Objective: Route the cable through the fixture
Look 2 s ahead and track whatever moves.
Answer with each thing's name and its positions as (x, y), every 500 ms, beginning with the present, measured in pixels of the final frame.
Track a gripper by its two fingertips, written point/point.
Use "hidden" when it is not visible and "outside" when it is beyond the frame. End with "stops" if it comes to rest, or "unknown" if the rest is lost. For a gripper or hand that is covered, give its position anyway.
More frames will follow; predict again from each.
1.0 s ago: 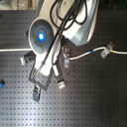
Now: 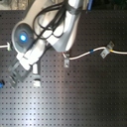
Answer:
robot's right gripper: (43, 51)/(43, 50) (34, 48)/(35, 48) (34, 49)/(35, 48) (33, 41)/(34, 41) (34, 41)/(35, 41)

